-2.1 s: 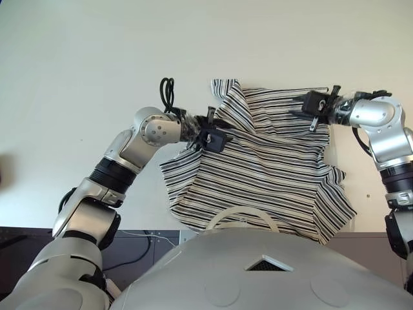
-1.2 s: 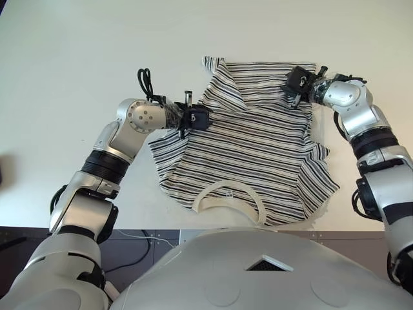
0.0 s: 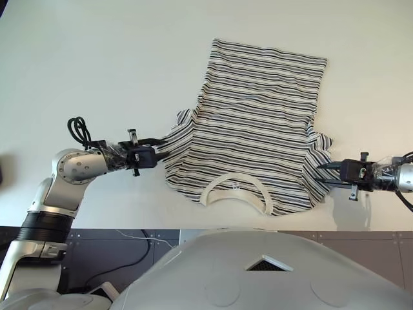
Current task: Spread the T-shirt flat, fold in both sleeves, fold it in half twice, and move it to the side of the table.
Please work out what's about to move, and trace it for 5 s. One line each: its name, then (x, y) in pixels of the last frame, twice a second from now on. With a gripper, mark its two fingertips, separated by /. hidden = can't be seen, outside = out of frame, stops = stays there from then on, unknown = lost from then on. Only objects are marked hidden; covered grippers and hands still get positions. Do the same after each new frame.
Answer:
black and white striped T-shirt: (253, 134) (257, 138) (257, 138) (257, 138) (257, 138) (260, 137) (263, 136) stops
left gripper: (168, 141)/(170, 154) (161, 141)/(165, 152) (151, 135)/(157, 141) (161, 157)/(163, 159) (167, 155)/(168, 157) (188, 157)/(190, 159) (214, 160)/(216, 163) (211, 161)/(213, 170) (208, 166)/(212, 174) (211, 166)/(215, 173) (210, 166)/(215, 173)
right gripper: (316, 167)/(314, 180) (349, 144)/(343, 155) (389, 104)/(379, 109) (412, 91)/(403, 91) (408, 90)/(396, 92) (393, 91)/(380, 93) (375, 92)/(363, 94) (352, 146)/(343, 149) (355, 167)/(349, 168) (356, 164)/(352, 165) (342, 151)/(339, 153)

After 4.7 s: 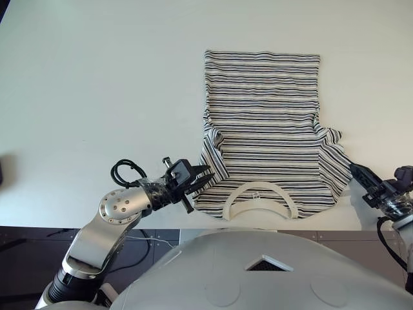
left gripper: (210, 167)/(215, 174) (210, 166)/(215, 173) (210, 167)/(215, 174) (193, 183)/(195, 191) (191, 190)/(191, 201) (204, 186)/(203, 200) (207, 187)/(205, 201) (212, 192)/(209, 202) (210, 195)/(208, 197) stops
right gripper: (352, 163)/(350, 165) (335, 143)/(332, 145) (298, 163)/(295, 169) (326, 182)/(321, 190) (341, 190)/(336, 200) (337, 185)/(333, 195) (332, 187)/(329, 197) (333, 183)/(330, 197) (341, 180)/(338, 197) (327, 183)/(328, 199) (319, 191)/(322, 199)

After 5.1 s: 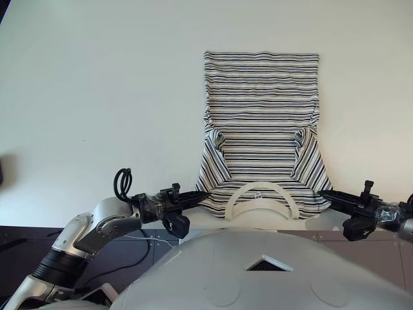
black and white striped T-shirt: (263, 136) (263, 145) (261, 128) (256, 112) (254, 112) (254, 111) (254, 117) (252, 131) (250, 132) (248, 125) (245, 127)
left gripper: (212, 194)/(210, 196) (203, 195)/(201, 200) (188, 111)/(185, 120) (197, 61)/(199, 68) (205, 65)/(209, 72) (217, 53)/(221, 68) (228, 49)/(237, 81) (209, 86)/(218, 109) (200, 80)/(205, 104) (206, 77)/(204, 105) (219, 150)/(217, 174)
right gripper: (318, 192)/(321, 198) (319, 207)/(325, 212) (347, 146)/(354, 154) (332, 74)/(327, 82) (315, 81)/(307, 88) (311, 76)/(303, 87) (300, 86)/(290, 110) (287, 126)/(283, 149) (282, 135)/(279, 158) (288, 122)/(282, 147) (301, 125)/(292, 151)

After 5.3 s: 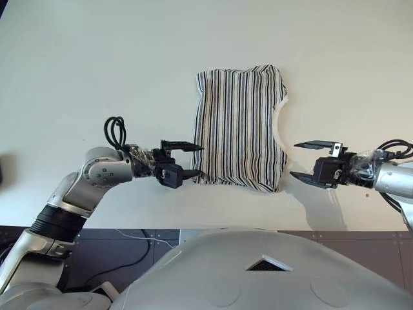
left gripper: (205, 149)/(202, 172) (197, 154)/(195, 175) (200, 159)/(196, 177) (204, 167)/(201, 176) (203, 170)/(201, 175) (200, 171)/(198, 175) (201, 172)/(199, 177) (204, 173)/(202, 178) (202, 147)/(201, 154) (200, 115)/(201, 121) (200, 102)/(203, 112)
right gripper: (294, 145)/(289, 172) (286, 162)/(284, 186) (281, 168)/(280, 190) (277, 170)/(277, 191) (275, 167)/(274, 186) (271, 162)/(271, 179) (263, 172)/(267, 186) (267, 181)/(272, 188) (292, 145)/(292, 154) (288, 98)/(283, 106) (269, 89)/(266, 97)

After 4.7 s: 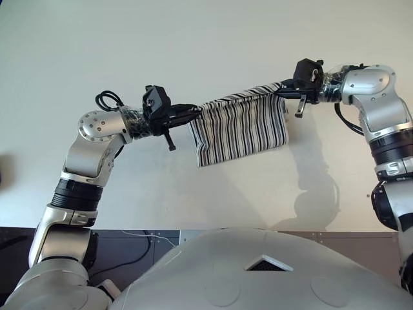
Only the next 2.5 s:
left gripper: (200, 107)/(201, 112) (200, 99)/(204, 112) (200, 91)/(206, 112) (195, 78)/(206, 104) (167, 46)/(196, 68) (140, 13)/(186, 31)
right gripper: (277, 85)/(274, 92) (264, 92)/(261, 100) (250, 99)/(248, 108) (239, 105)/(238, 115) outside outside

